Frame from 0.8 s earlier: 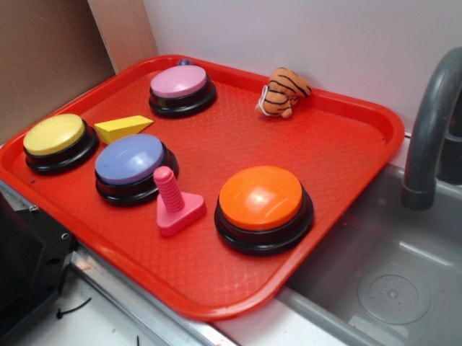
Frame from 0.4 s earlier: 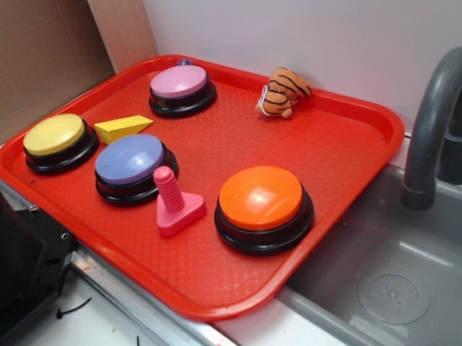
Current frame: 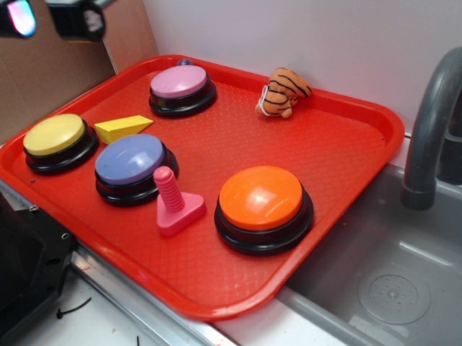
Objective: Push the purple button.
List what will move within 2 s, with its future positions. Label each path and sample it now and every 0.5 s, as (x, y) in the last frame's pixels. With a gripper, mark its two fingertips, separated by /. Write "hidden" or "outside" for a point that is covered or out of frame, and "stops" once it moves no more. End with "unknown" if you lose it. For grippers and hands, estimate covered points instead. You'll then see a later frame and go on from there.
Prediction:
robot's right gripper: (29, 35)/(85, 37) (78, 109)/(136, 104) (101, 140)/(153, 141) (109, 150)/(161, 151) (87, 127)/(139, 133)

